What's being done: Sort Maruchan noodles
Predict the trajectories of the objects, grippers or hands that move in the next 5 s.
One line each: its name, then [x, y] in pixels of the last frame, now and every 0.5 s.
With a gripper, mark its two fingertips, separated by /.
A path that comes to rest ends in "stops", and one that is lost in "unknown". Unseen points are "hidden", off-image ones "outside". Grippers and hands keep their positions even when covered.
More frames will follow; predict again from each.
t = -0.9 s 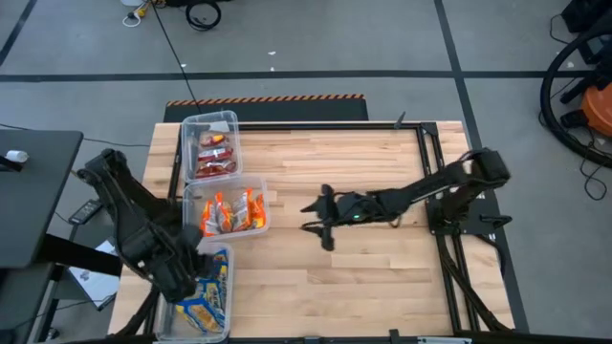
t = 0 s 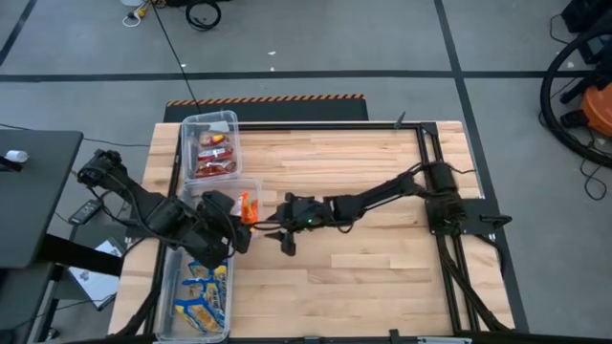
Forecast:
robot's left gripper: [241, 218]/[252, 224] [285, 214]/[286, 216] [272, 188]/[272, 189] [267, 172]/[268, 174] [240, 173]/[241, 174] [237, 191]/[237, 192] stops
robot's right gripper: [265, 236]/[266, 221] [304, 225]/[304, 218] [349, 206]/[349, 202] [356, 199]/[355, 195] [374, 192]/[373, 189] [381, 198]/[380, 195] stops

